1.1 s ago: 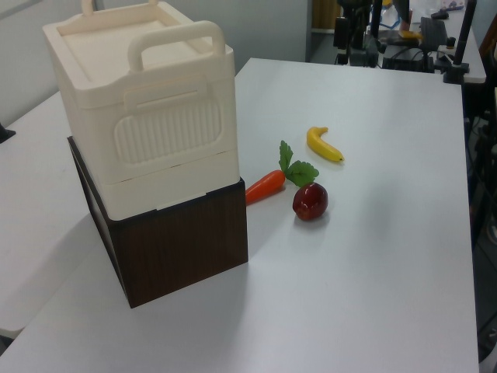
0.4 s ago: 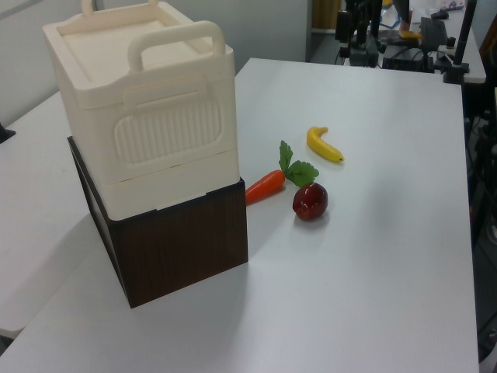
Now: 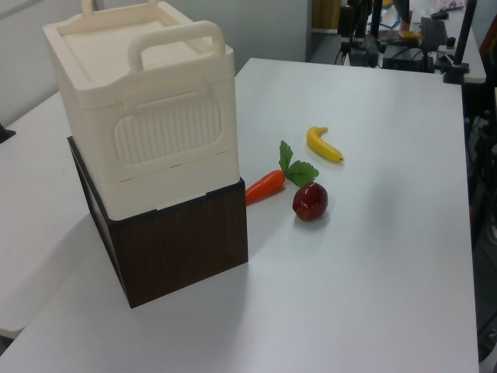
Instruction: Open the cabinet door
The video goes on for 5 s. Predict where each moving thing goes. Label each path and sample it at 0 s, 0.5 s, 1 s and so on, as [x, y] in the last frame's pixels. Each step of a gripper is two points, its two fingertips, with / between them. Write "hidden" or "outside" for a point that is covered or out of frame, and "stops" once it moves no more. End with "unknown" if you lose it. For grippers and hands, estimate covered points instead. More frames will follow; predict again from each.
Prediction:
cream cabinet door: [203, 90] [203, 90] [203, 90] [203, 90] [203, 90] [203, 90] [203, 90] [206, 90] [213, 88] [222, 85] [230, 80]
gripper: [359, 40]/[346, 54] [345, 40]/[337, 56] [313, 36]/[310, 53] [275, 55]/[283, 71] [236, 88]/[251, 108] [227, 98]/[240, 115] [230, 105]/[233, 110] [231, 106]/[233, 109] [242, 103]/[245, 106] [272, 100]/[279, 107] [307, 49]/[325, 62]

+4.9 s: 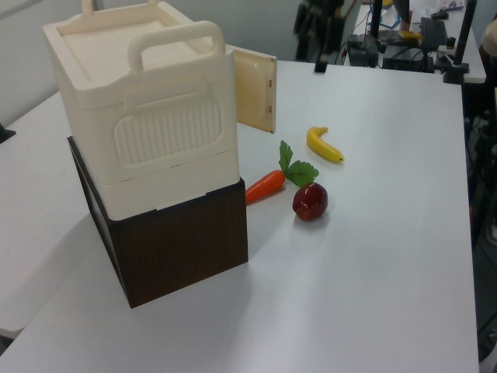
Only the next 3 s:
cream cabinet door: [229, 81] [233, 79] [234, 78] [235, 77] [239, 71] [236, 61] [225, 53]
gripper: [301, 63]/[318, 76] [306, 38]/[324, 52] [289, 52]/[303, 72] [262, 95]/[268, 117] [262, 102]/[263, 124] [275, 78]/[269, 96] [295, 81]/[287, 97]

